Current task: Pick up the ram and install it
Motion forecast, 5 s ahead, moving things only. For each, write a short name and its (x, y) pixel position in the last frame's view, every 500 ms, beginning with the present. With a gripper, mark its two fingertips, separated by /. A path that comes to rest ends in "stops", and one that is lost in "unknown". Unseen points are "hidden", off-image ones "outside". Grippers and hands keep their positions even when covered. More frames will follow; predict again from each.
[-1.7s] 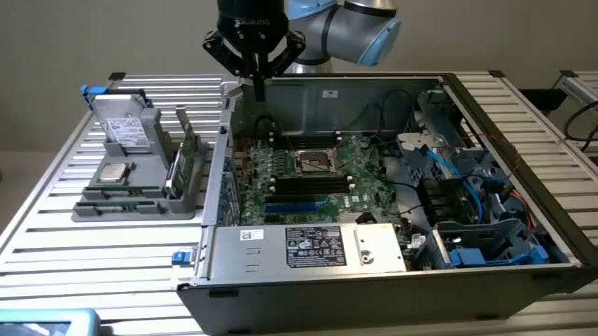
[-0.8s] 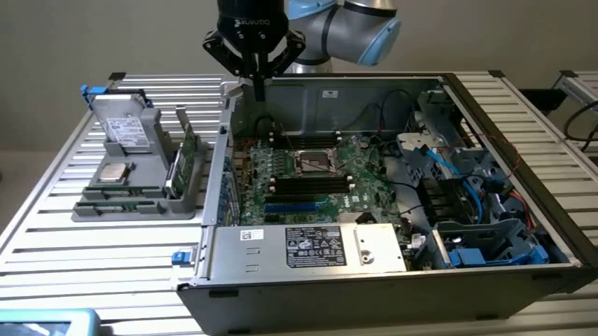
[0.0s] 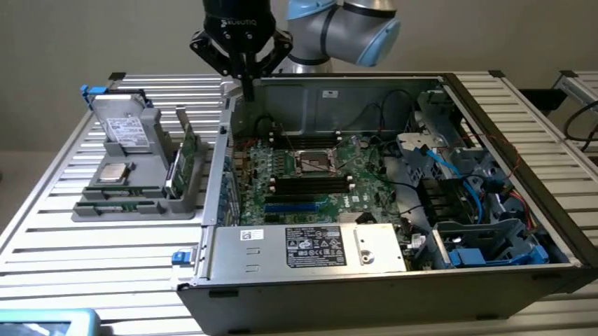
gripper: (251, 97)/(251, 97) (239, 98)/(238, 98) (225, 98)/(224, 98) (211, 98)/(211, 98) (197, 99)/(197, 99) (184, 99)/(183, 99) (169, 100)/(169, 100) (157, 101)/(157, 101) (148, 103)/(147, 103) (138, 107)/(137, 107) (128, 110)/(128, 110)

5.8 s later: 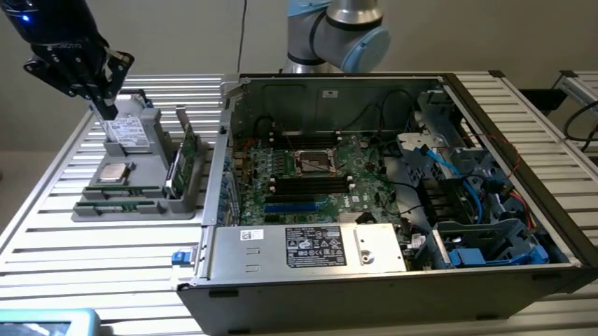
gripper: (112, 116)/(112, 116) (103, 119)/(103, 119) (98, 121)/(98, 121) stops

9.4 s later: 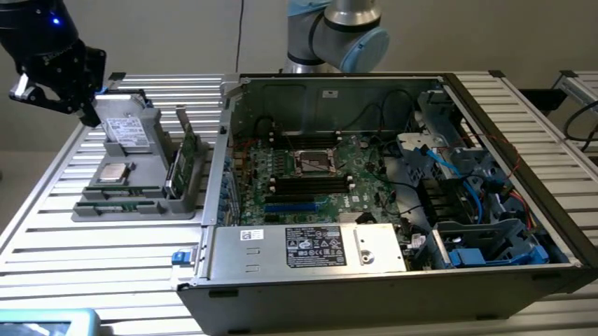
gripper: (92, 124)/(92, 124) (92, 124)/(91, 125) (91, 125)/(91, 125) (91, 125)/(91, 125) (90, 125)/(90, 126) (91, 125)/(91, 126) (94, 125)/(92, 127) (97, 123)/(90, 134) (99, 127)/(90, 141) (100, 133)/(91, 148) (102, 138)/(93, 153)

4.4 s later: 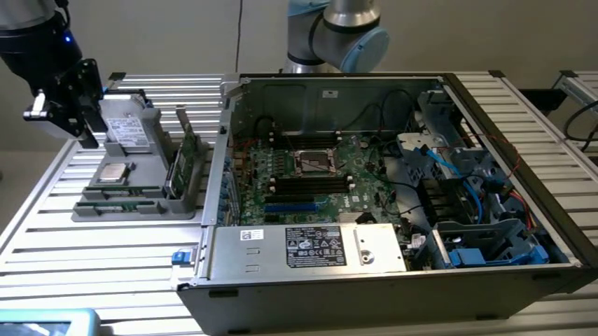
gripper: (100, 131)/(91, 146) (102, 137)/(93, 152) (103, 141)/(95, 156) (105, 145)/(96, 160) (105, 148)/(97, 163) (106, 152)/(98, 166) (109, 156)/(101, 170) (111, 160)/(103, 175) (111, 168)/(104, 183) (113, 172)/(106, 187) (115, 176)/(108, 191)

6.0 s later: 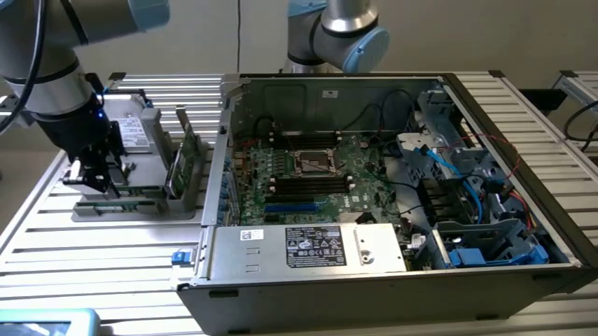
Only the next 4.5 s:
gripper: (119, 182)/(113, 198) (121, 186)/(115, 201) (123, 189)/(117, 204) (125, 192)/(119, 207) (127, 195)/(121, 210) (127, 196)/(121, 211) (127, 197)/(121, 212) (127, 202)/(123, 210) (123, 203)/(123, 204) (119, 197)/(118, 198)

